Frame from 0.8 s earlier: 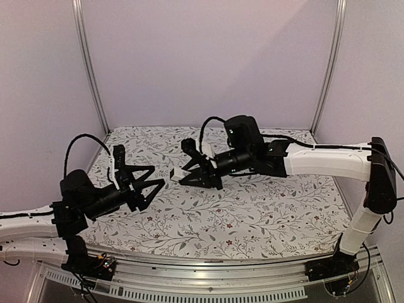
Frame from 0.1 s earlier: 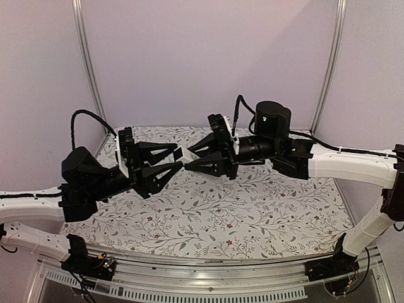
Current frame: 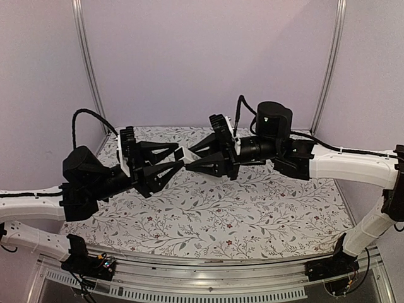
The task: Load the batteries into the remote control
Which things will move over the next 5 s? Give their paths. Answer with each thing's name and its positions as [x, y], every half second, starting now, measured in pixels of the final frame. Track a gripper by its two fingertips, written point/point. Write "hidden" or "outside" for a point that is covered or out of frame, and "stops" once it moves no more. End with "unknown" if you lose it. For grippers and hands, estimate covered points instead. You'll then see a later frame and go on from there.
white remote control: [195, 162] [189, 155] [184, 148] [172, 154] [170, 149] [168, 144] [164, 145] [159, 148] [154, 173] [149, 196] [149, 196]
robot's left gripper: [178, 146]/[183, 162] [189, 151]/[192, 159] [176, 131]/[182, 133] [159, 141]/[165, 141] [158, 141]/[164, 140] [152, 141]/[168, 139] [163, 144]/[171, 143] [155, 149]/[161, 148] [145, 191]/[150, 191] [147, 194]/[154, 194] [142, 193]/[160, 191]
robot's right gripper: [186, 167]/[184, 156] [191, 167]/[189, 157] [197, 166]/[206, 135] [177, 170]/[192, 144] [173, 170]/[179, 160] [169, 162]/[173, 157] [165, 161]/[169, 157] [165, 168]/[182, 151] [189, 157]/[210, 141] [197, 161]/[219, 144] [204, 158]/[226, 141]

